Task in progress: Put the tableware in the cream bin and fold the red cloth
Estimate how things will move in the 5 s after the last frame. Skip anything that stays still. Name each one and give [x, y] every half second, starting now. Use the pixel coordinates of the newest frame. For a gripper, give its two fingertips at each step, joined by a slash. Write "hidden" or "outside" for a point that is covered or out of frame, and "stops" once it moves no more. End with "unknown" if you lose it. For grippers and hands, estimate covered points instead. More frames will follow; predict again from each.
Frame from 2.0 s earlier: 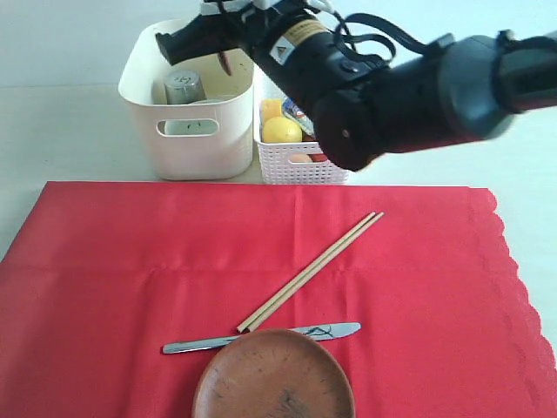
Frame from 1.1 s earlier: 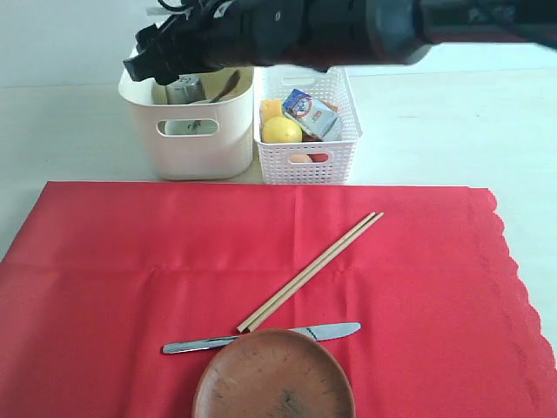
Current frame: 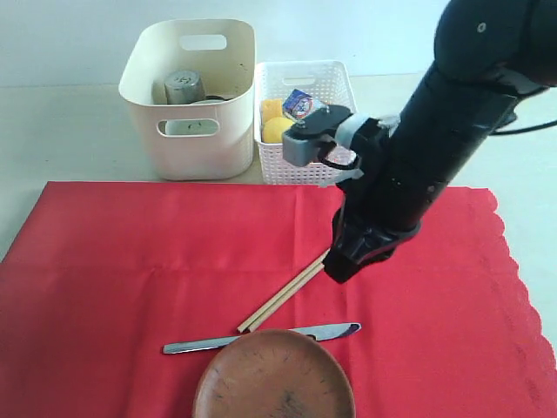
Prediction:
brown wooden plate: [273, 399] [273, 399] [272, 401] [269, 404] [255, 387] [208, 298] [191, 180] [173, 69] [185, 49] [203, 78] [197, 106]
robot's right gripper: [331, 276]/[331, 276] [303, 324]/[324, 299] [297, 366]/[317, 336] [297, 367]/[303, 358] [280, 332]/[284, 326] [242, 237]/[247, 232] [241, 127]/[247, 124] [222, 44]/[229, 45] [233, 33]/[240, 35] [236, 43]/[247, 47] [211, 35]/[258, 43]

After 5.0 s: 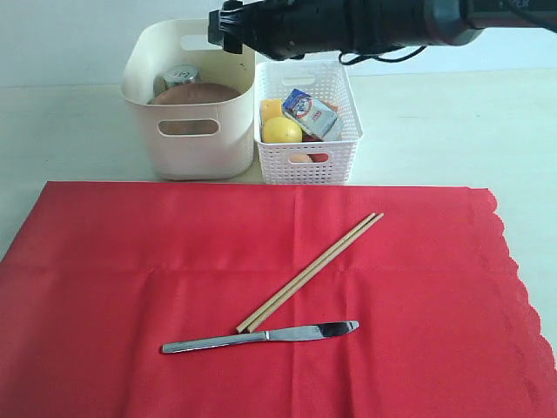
pair of wooden chopsticks: [311, 272] [311, 272] [311, 272] [311, 271] [311, 266] [310, 250] [296, 214] [244, 126] [188, 56] [138, 33] [136, 51]
steel table knife: [261, 337] [261, 337] [261, 337] [261, 331] [261, 327] stops
robot's right gripper: [210, 33]/[256, 39] [269, 82]/[291, 70] [337, 246]/[340, 215] [322, 289]/[310, 247] [320, 275]/[317, 266] [319, 266]/[318, 260] [305, 238]/[304, 232] [270, 177]/[270, 171] [165, 8]/[167, 1] [127, 53]/[128, 47] [146, 19]/[155, 8]

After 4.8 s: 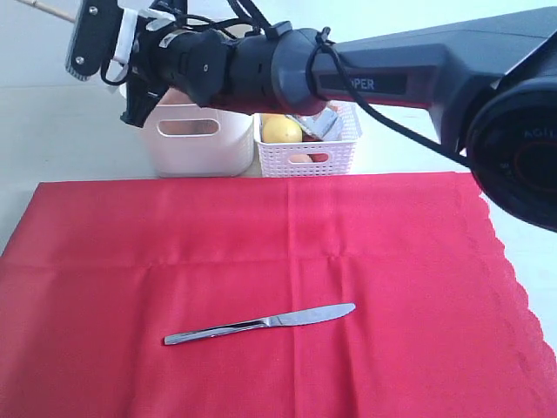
pair of wooden chopsticks: [117, 37] [157, 68] hidden hidden [198, 91] stops
robot's right gripper: [128, 44]/[130, 37] [151, 21]/outside outside [199, 17]/[199, 17] [245, 23]/[245, 22] [221, 146]/[221, 146] [256, 237]/[256, 237] [285, 242]/[285, 242] [255, 276]/[256, 275] [229, 323]/[250, 276] [244, 341]/[259, 293]

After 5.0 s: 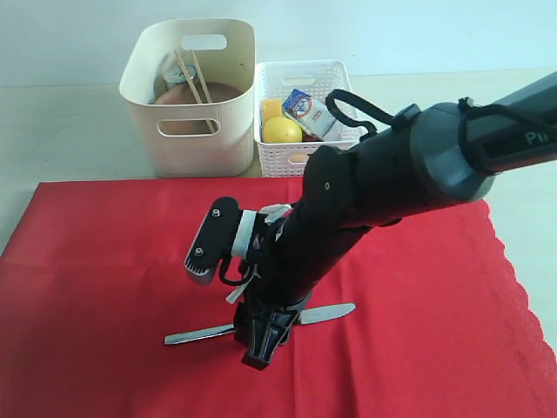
steel table knife: [261, 323] [268, 307] [273, 327] [276, 326] [280, 325] [292, 327] [264, 269] [242, 292] [242, 292] [242, 292] [197, 198]
robot's right gripper: [244, 341]/[259, 293] [253, 322]/[259, 303] [251, 313]/[252, 310] [259, 341]/[275, 310] [280, 334]/[284, 322] [285, 331]/[288, 320] [263, 282]/[267, 271] [205, 165]/[205, 165] [226, 259]/[234, 251] [217, 303]/[236, 274] [229, 290]/[234, 281]

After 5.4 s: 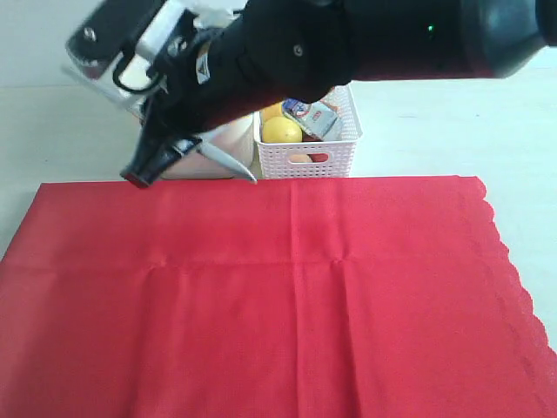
pair of wooden chopsticks: hidden hidden hidden [228, 58] [219, 77] stops
steel table knife: [161, 124] [131, 65] hidden [181, 97] stops
robot's left gripper: outside outside outside outside outside outside outside outside outside outside outside/[31, 270]
robot's right gripper: [148, 124]/[155, 114] outside [163, 27]/[183, 23] [101, 62]/[141, 41] [135, 39]/[136, 39] [343, 100]/[343, 100] [431, 215]/[432, 215] [366, 252]/[367, 252] [350, 279]/[351, 279] stops

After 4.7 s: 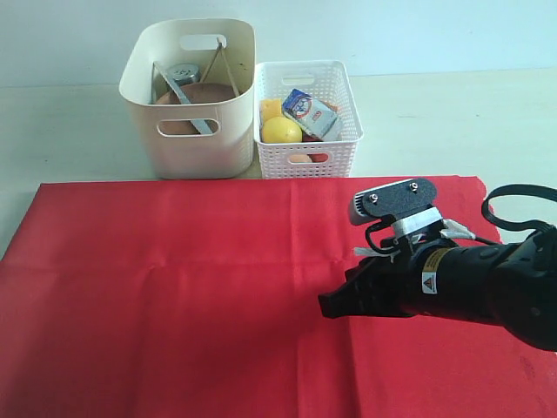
red cloth: [269, 305] [270, 304] [271, 304] [286, 302] [302, 300] [320, 298] [345, 296] [350, 299] stops
robot's left gripper: outside outside/[46, 279] [66, 276]/[70, 275] [40, 261]/[44, 261] [223, 220]/[227, 222] [344, 227]/[348, 229] [430, 222]/[435, 224] [426, 216]/[514, 260] [355, 302]/[357, 303] outside [407, 345]/[409, 347]
robot's right gripper: [350, 280]/[351, 280] [351, 281]/[351, 280] [349, 278]/[349, 278] [354, 293]/[354, 293] [353, 283]/[353, 282] [448, 174]/[448, 174] outside outside outside outside [529, 125]/[530, 125]

